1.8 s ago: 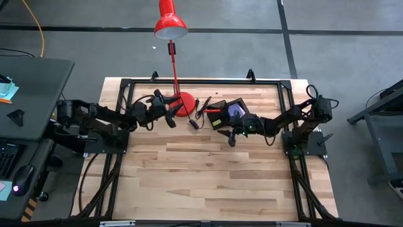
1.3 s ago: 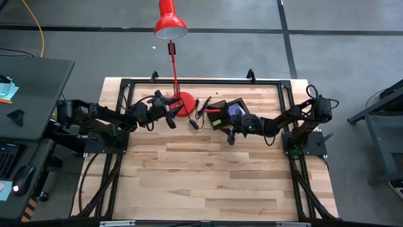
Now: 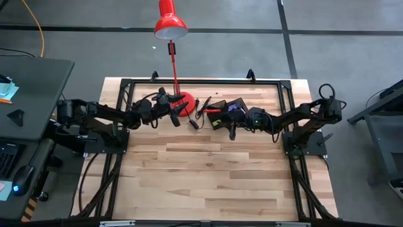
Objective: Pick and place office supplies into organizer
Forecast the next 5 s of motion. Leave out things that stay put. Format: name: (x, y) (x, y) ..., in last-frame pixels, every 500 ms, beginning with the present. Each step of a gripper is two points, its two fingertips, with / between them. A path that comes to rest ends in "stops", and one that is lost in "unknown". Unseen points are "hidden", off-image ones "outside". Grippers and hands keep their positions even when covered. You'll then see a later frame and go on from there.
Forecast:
robot's left gripper: (185, 96)/(188, 102) (186, 98)/(189, 104) (186, 98)/(189, 104) (186, 98)/(189, 104) (186, 99)/(189, 104) (186, 99)/(189, 105) (187, 101)/(189, 107) (188, 104)/(190, 110) stops
robot's right gripper: (216, 122)/(218, 115) (216, 123)/(218, 117) (217, 134)/(217, 127) (217, 137)/(218, 131) (217, 139)/(219, 133) (211, 147)/(213, 141) (206, 154)/(207, 147) (208, 157)/(210, 150) (209, 156)/(210, 152) (206, 158)/(207, 156) (204, 148)/(204, 146)

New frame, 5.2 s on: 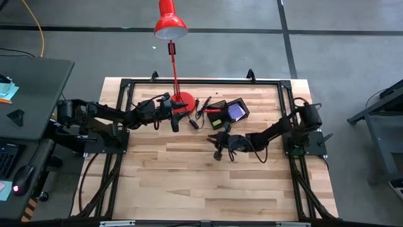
robot's left gripper: (188, 105)/(190, 111) (188, 105)/(190, 111) (188, 105)/(190, 111) (188, 105)/(190, 110) (188, 105)/(190, 110) (188, 117)/(187, 124) (180, 101)/(182, 108) (170, 82)/(174, 87) (171, 83)/(174, 89) (175, 89)/(177, 95) (184, 115)/(184, 121)
robot's right gripper: (206, 140)/(207, 138) (212, 126)/(213, 125) (216, 120)/(217, 119) (216, 119)/(217, 118) (215, 120)/(218, 116) (212, 126)/(214, 121) (210, 126)/(210, 120) (217, 104)/(217, 99) (218, 103)/(218, 98) (212, 114)/(212, 108) (207, 132)/(206, 126)

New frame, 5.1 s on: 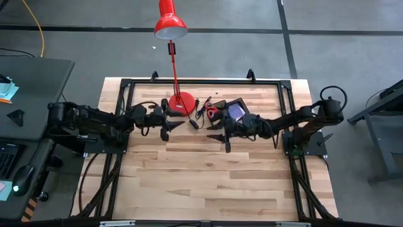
robot's right gripper: (206, 135)/(206, 128) (207, 141)/(207, 135) (206, 133)/(208, 128) (207, 130)/(209, 125) (206, 133)/(208, 128) (211, 161)/(209, 155) (211, 163)/(210, 157) (204, 160)/(203, 153) (192, 150)/(195, 144) (194, 143)/(202, 136) (197, 142)/(207, 134)

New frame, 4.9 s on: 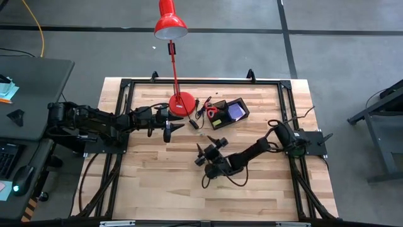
small silver paper clip: (201, 135) (201, 135) (201, 136) hidden hidden hidden (204, 153) stops
robot's right gripper: (197, 144)/(206, 136) (194, 138)/(204, 130) (195, 137)/(204, 131) (196, 141)/(200, 137) (193, 148)/(193, 148) (190, 149)/(190, 149) (194, 167)/(195, 164) (197, 196)/(196, 192) (211, 160)/(211, 157) (211, 157)/(209, 150) (208, 161)/(205, 152)

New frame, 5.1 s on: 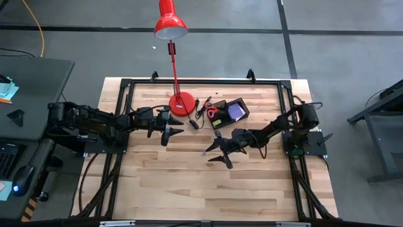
small silver paper clip: (204, 153) (204, 153) (204, 153) (204, 152) (203, 151) (203, 153) (200, 148) (198, 143) (197, 144) (200, 143) (212, 129)
robot's right gripper: (208, 160)/(205, 152) (205, 161)/(203, 153) (203, 157)/(202, 149) (204, 156)/(203, 151) (204, 155)/(203, 154) (202, 155)/(202, 154) (198, 150)/(198, 148) (197, 144)/(197, 143) (196, 146)/(196, 144) (198, 146)/(199, 144) (210, 131)/(211, 129)

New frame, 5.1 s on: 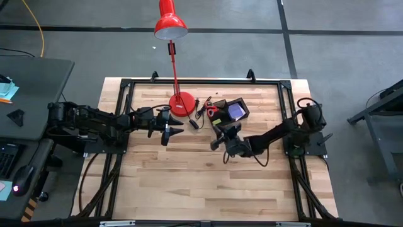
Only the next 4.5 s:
robot's left gripper: (183, 124)/(184, 130) (183, 125)/(183, 131) (183, 125)/(184, 130) (183, 126)/(183, 132) (177, 128)/(175, 135) (157, 121)/(158, 127) (154, 124)/(155, 131) (150, 124)/(151, 131) (147, 117)/(149, 123) (148, 119)/(149, 125)
robot's right gripper: (212, 127)/(214, 126) (217, 119)/(219, 118) (218, 118)/(222, 116) (204, 131)/(210, 125) (209, 159)/(211, 149) (228, 164)/(226, 154) (238, 154)/(235, 145) (242, 140)/(240, 131) (252, 134)/(251, 125) (254, 135)/(252, 127)

